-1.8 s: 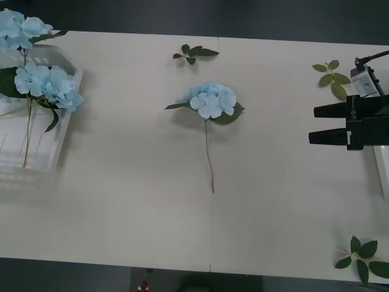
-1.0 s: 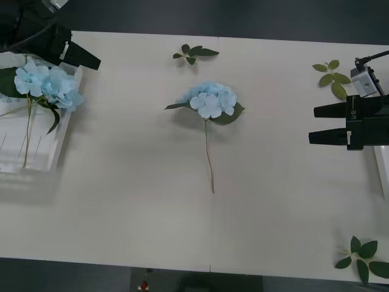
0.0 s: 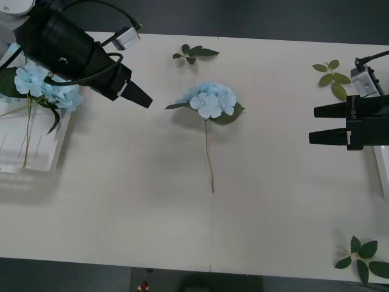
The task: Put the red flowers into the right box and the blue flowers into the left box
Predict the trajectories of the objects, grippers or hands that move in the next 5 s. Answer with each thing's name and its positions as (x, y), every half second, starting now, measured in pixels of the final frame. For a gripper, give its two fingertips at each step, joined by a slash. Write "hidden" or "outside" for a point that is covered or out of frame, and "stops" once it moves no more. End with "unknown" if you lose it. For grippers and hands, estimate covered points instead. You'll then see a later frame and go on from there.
blue hydrangea flower: (208, 111) (208, 111) (208, 111) (208, 111) (208, 111) (208, 111) (208, 111) (207, 113) (190, 109) (139, 85) (75, 50)
robot's left gripper: (148, 103)/(132, 96) (173, 94)/(147, 104) (199, 106)/(171, 114) (215, 107)/(186, 114) (214, 117)/(186, 123) (219, 115)/(191, 121) (215, 119)/(204, 120) (209, 121)/(209, 121) (189, 123)/(188, 123) (152, 98)/(151, 98) (74, 60)/(73, 60)

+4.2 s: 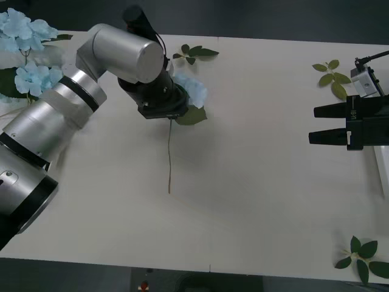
blue hydrangea flower: (178, 106) (114, 71) (44, 36) (1, 35) (0, 35) (6, 49) (7, 55) stops
robot's left gripper: (176, 116)/(175, 116) (124, 82)/(123, 82) (35, 50)/(34, 50) outside outside outside outside outside (27, 34)/(9, 46) (90, 104)/(53, 91) (141, 141)/(126, 106)

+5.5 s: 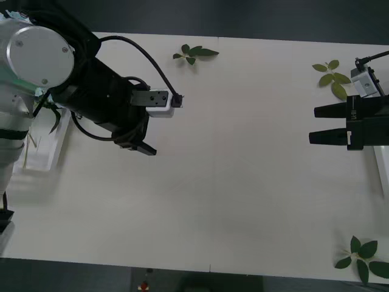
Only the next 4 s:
robot's left gripper: (154, 150)/(161, 111) (153, 167)/(163, 131) (153, 176)/(162, 141) (154, 187)/(160, 150) (142, 176)/(145, 139) (141, 174)/(144, 137) (145, 162)/(146, 124) (150, 156)/(149, 117) (154, 156)/(155, 116)

